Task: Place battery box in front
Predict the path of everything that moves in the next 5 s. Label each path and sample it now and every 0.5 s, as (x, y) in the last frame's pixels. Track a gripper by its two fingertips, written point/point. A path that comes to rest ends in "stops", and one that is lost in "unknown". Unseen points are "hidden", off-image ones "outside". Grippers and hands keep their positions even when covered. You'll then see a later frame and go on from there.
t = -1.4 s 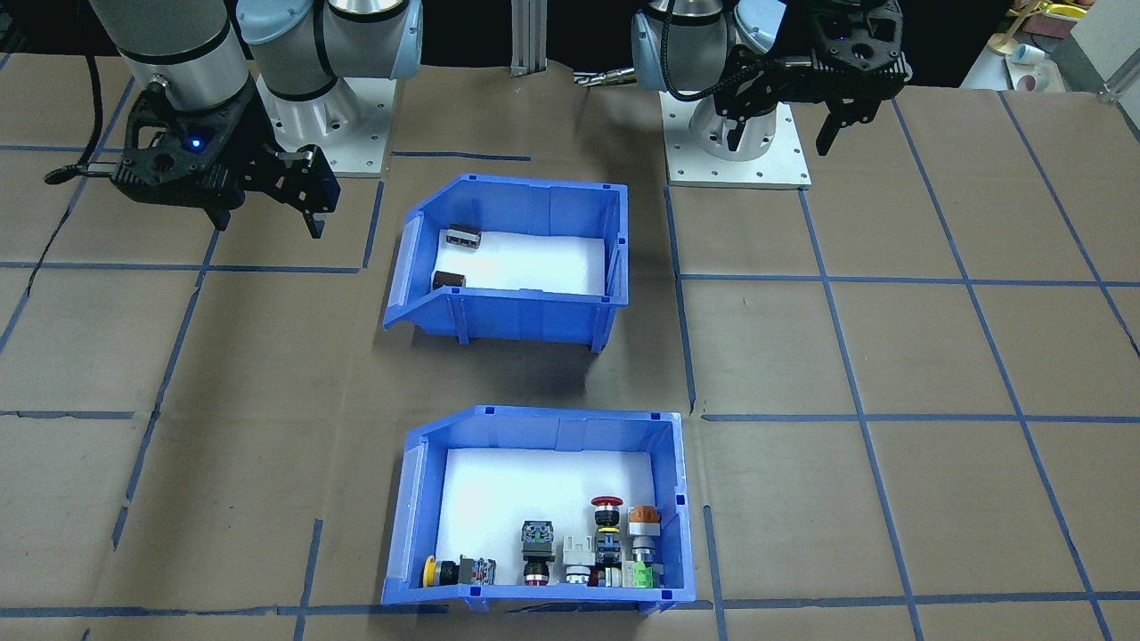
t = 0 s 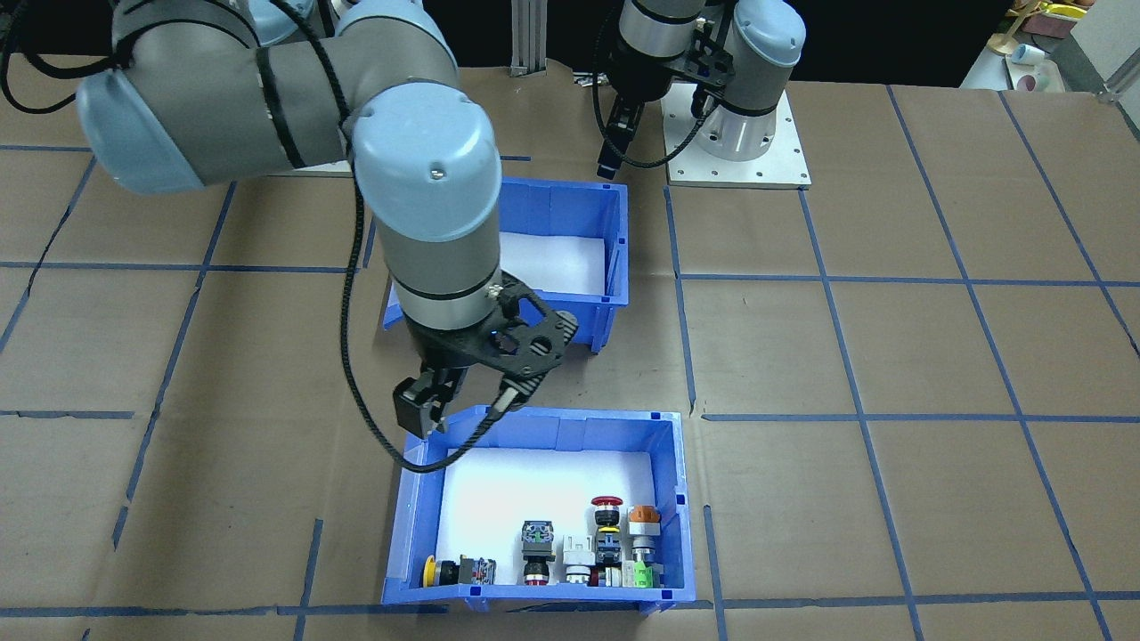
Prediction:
blue bin with dark batteries: (513, 262) (513, 262) (513, 262) (512, 260) (511, 259) (510, 257) (553, 269) (606, 285) (659, 302) (681, 387) (631, 450)
blue bin with colorful push buttons: (540, 509) (540, 509) (540, 509) (540, 511) (540, 512) (540, 514) (434, 523) (304, 532) (173, 542) (127, 464) (126, 421)
left gripper: (420, 434)/(493, 411) (490, 446)/(534, 423) (559, 458)/(574, 434) (580, 462)/(585, 441) (579, 464)/(583, 446) (577, 466)/(581, 451) (461, 472)/(466, 457) (317, 479)/(324, 463) (174, 486)/(183, 470) (89, 403)/(98, 390) (90, 358)/(99, 346)
right gripper: (606, 176)/(634, 142) (592, 179)/(611, 149) (578, 181)/(588, 155) (566, 186)/(573, 164) (556, 192)/(561, 175) (545, 198)/(549, 187) (581, 213)/(585, 202) (628, 230)/(633, 219) (675, 246)/(681, 236) (709, 329)/(714, 317) (665, 390)/(670, 377)

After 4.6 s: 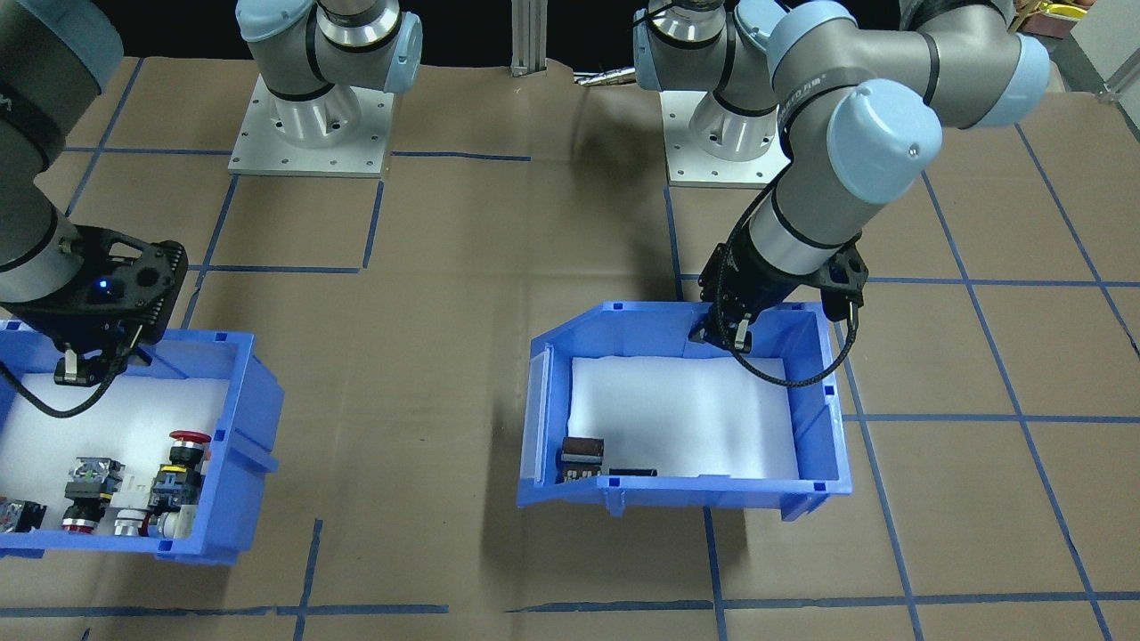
blue bin with dark batteries: (686, 408) (615, 462) (544, 516) (518, 533) stops
blue bin with colorful push buttons: (118, 445) (128, 414) (139, 383) (147, 369) (154, 362) (163, 352) (172, 341) (181, 330) (245, 313) (323, 296) (395, 282)
left gripper: (71, 383)/(80, 370) (96, 351)/(104, 339) (121, 319)/(128, 307) (134, 305)/(141, 292) (142, 298)/(149, 285) (152, 288)/(158, 276) (163, 278)/(169, 267) (174, 267)/(180, 257) (250, 253)/(254, 243) (342, 238)/(345, 228) (426, 228)/(428, 217)
right gripper: (716, 349)/(721, 337) (650, 402)/(656, 389) (583, 456)/(590, 442) (561, 473)/(568, 458) (558, 475)/(565, 459) (582, 435)/(613, 420) (619, 376)/(684, 362) (655, 317)/(755, 304) (673, 262)/(775, 257) (686, 207)/(783, 213) (701, 164)/(793, 177)

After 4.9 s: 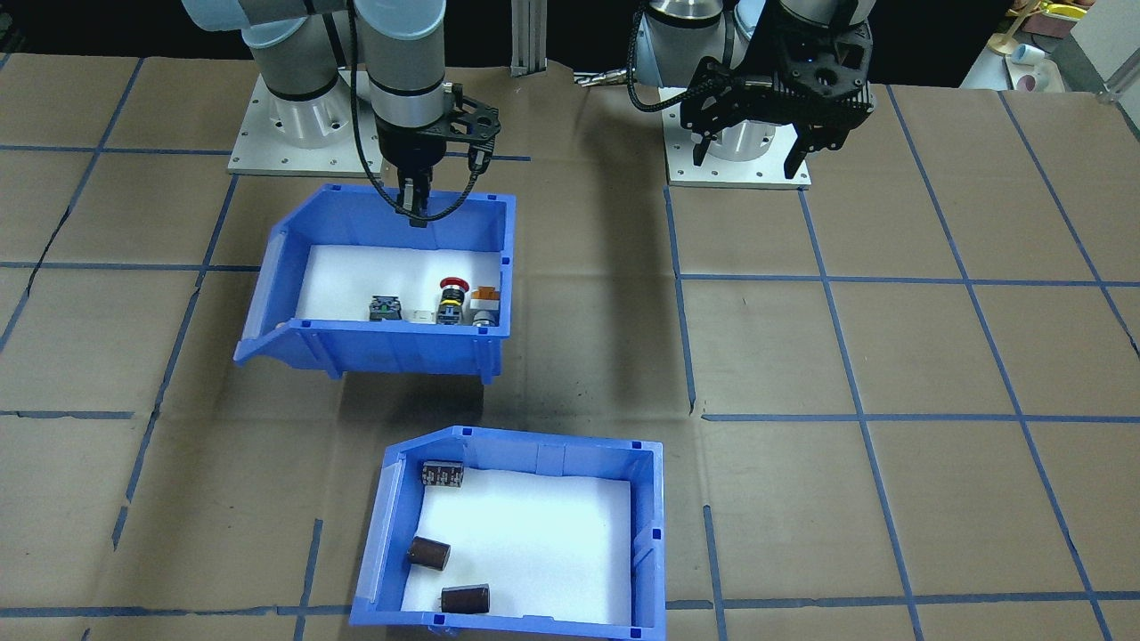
blue bin with colorful push buttons: (385, 281) (436, 286) (474, 290) stops
left gripper: (417, 226)/(419, 215) (464, 233)/(466, 223) (490, 239)/(494, 226) (460, 239)/(467, 218) (429, 239)/(441, 211) (363, 249)/(404, 219) (281, 264)/(360, 234) (240, 246)/(333, 239) (228, 237)/(324, 240) (223, 231)/(319, 239) (221, 228)/(317, 239)
right gripper: (696, 164)/(789, 178) (719, 163)/(811, 172) (736, 162)/(826, 167) stops

